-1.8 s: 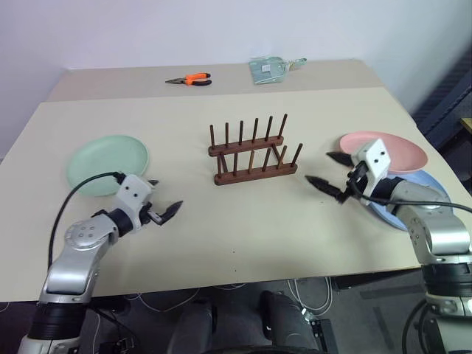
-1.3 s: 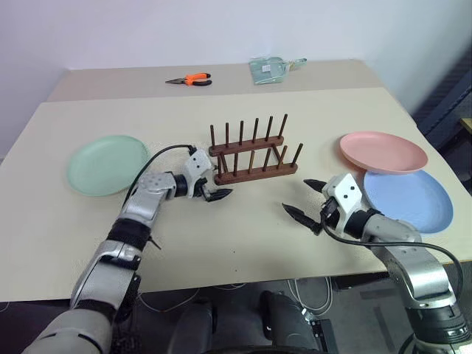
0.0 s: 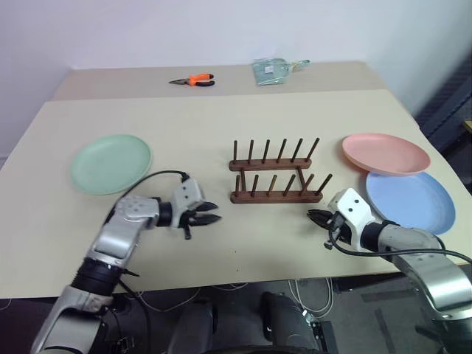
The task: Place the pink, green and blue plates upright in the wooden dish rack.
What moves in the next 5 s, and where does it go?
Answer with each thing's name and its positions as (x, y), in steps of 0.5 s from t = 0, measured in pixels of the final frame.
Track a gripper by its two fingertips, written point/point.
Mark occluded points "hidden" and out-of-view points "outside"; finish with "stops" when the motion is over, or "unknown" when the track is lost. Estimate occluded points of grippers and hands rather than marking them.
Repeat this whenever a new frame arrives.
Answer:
wooden dish rack: (277, 177) (273, 162) (270, 156) (269, 156) (271, 156) (276, 156) (273, 156) (266, 156) (273, 156) (276, 156) (269, 155)
pink plate: (386, 154) (384, 155) (382, 153) (382, 148) (371, 103) (333, 63) (323, 100) (309, 126) (318, 127) (322, 127) (313, 126)
green plate: (111, 164) (112, 165) (108, 168) (108, 168) (109, 167) (115, 164) (113, 165) (104, 169) (112, 164) (135, 150) (206, 98)
left gripper: (219, 206)/(222, 218) (244, 190)/(250, 197) (235, 188)/(242, 197) (241, 193)/(248, 203) (245, 195)/(252, 206) (241, 191)/(249, 203) (238, 186)/(254, 206) (182, 144)/(211, 153) (107, 169)/(116, 176) (112, 168)/(114, 174) (167, 98)/(169, 105)
right gripper: (308, 211)/(307, 215) (301, 185)/(299, 188) (347, 151)/(335, 170) (371, 153)/(361, 166) (368, 121)/(362, 126) (338, 79)/(330, 82) (349, 82)/(336, 87) (351, 58)/(325, 88) (269, 115)/(252, 158) (252, 135)/(238, 176) (241, 114)/(236, 154)

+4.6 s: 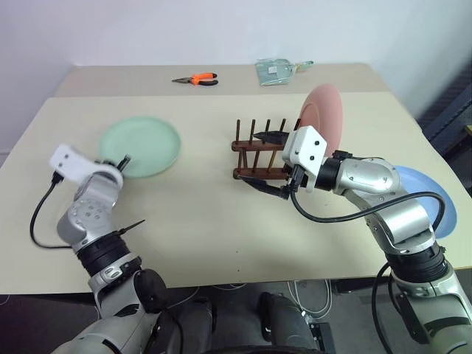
wooden dish rack: (276, 156) (267, 155) (267, 155) (266, 154) (266, 154) (266, 154) (266, 154) (274, 155) (268, 155) stops
pink plate: (322, 127) (310, 125) (309, 125) (308, 124) (308, 124) (309, 124) (310, 124) (335, 131) (328, 129) (324, 128) (324, 128)
green plate: (140, 147) (223, 86) (249, 85) (274, 85) (293, 94) (285, 85) (277, 126) (284, 128) (277, 126) (274, 125) (273, 126)
blue plate: (414, 201) (404, 196) (404, 196) (404, 196) (404, 196) (406, 197) (406, 197) (414, 201) (409, 196) (433, 127) (341, 110)
left gripper: (116, 164)/(118, 170) (179, 81)/(182, 88) (195, 123)/(201, 133) (210, 164)/(221, 178) (222, 189)/(236, 205) (222, 188)/(236, 205) (223, 190)/(237, 206) (227, 192)/(240, 209) (233, 192)/(245, 209) (232, 195)/(243, 212) (222, 191)/(235, 208)
right gripper: (253, 135)/(238, 176) (237, 108)/(236, 149) (257, 99)/(254, 124) (277, 89)/(272, 100) (291, 90)/(285, 92) (285, 81)/(278, 83) (268, 105)/(260, 107) (420, 89)/(377, 111) (373, 201)/(359, 209) (395, 140)/(386, 147) (321, 103)/(313, 107)

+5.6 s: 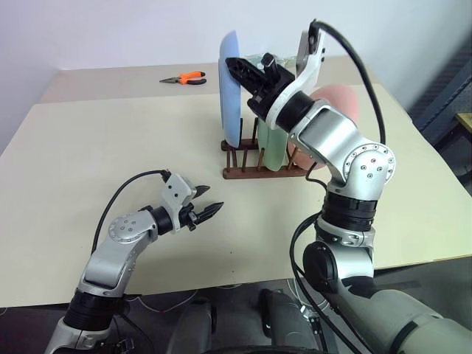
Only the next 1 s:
pink plate: (323, 128) (325, 128) (333, 131)
green plate: (272, 126) (274, 126) (282, 128)
blue plate: (230, 89) (238, 124) (246, 128)
right gripper: (232, 58)/(226, 60) (229, 70)/(221, 74) (381, 37)/(372, 44)

